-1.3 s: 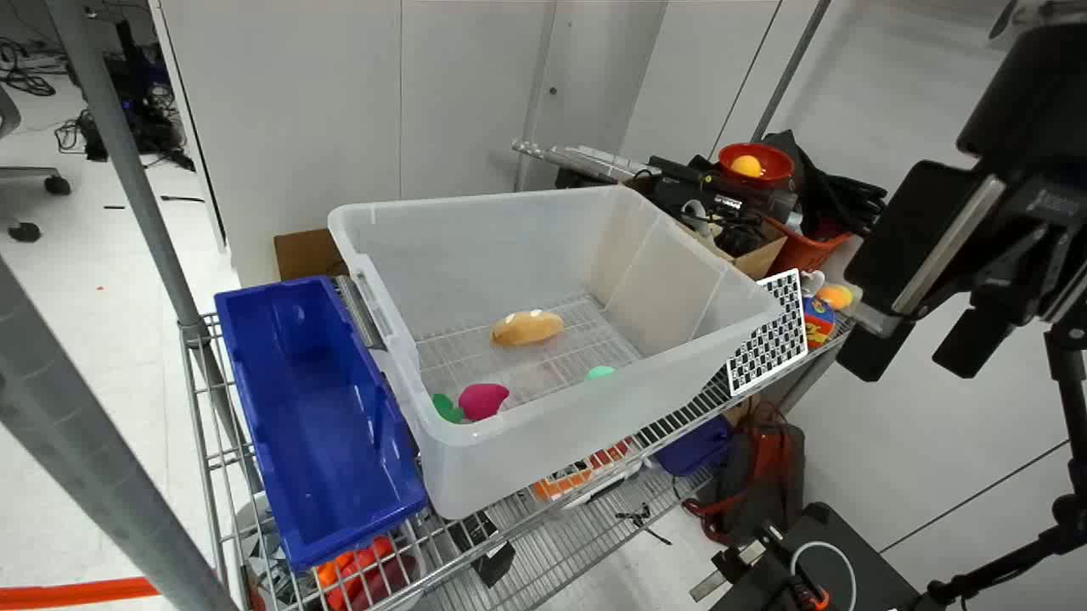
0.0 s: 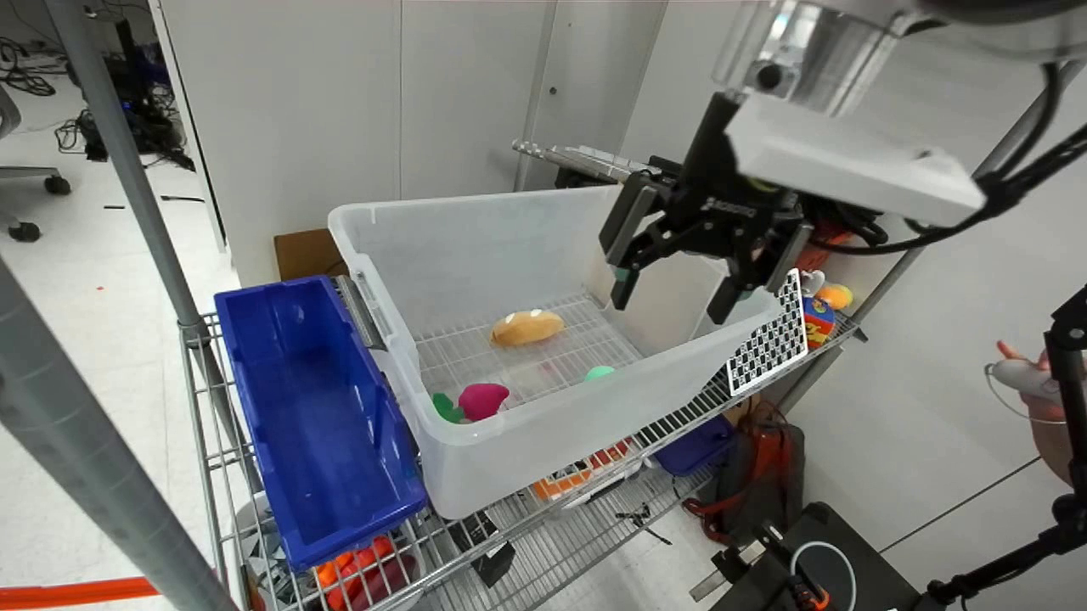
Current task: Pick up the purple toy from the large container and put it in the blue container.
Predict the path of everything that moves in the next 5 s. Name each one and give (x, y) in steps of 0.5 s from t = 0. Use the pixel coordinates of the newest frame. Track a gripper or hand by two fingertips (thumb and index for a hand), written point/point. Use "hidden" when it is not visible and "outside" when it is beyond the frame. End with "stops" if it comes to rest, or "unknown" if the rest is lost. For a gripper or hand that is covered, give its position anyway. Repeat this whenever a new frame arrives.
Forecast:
purple toy radish with green leaves: (474, 402) (474, 402) (474, 402) (474, 402) (474, 402) (473, 383) (469, 321) (419, 409) (370, 498) (336, 557) hidden
black robot gripper: (618, 307)/(715, 321) (510, 331)/(594, 341) (468, 360)/(543, 367) (460, 391)/(528, 396) (465, 410)/(512, 407) (465, 390)/(500, 385) (458, 327)/(495, 322) (406, 412)/(451, 407) (354, 497)/(407, 493) (322, 546)/(379, 543) (331, 525)/(384, 522)
human hand: (999, 345)/(990, 370) (916, 415)/(900, 435) (874, 458)/(857, 476) (852, 488)/(839, 505) (863, 485)/(851, 500) (914, 443)/(900, 457) outside outside outside outside outside

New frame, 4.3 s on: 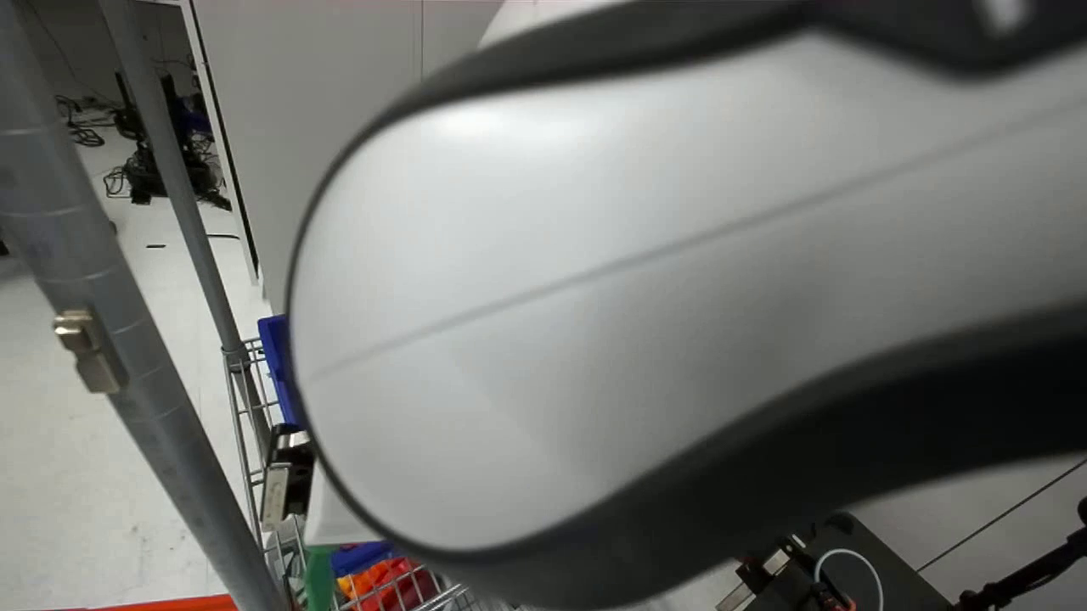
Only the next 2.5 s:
black robot gripper: (319, 553)/(377, 550) (328, 532)/(382, 529) (337, 511)/(387, 508) (340, 506)/(391, 502) (323, 505)/(400, 505) (321, 490)/(406, 493)

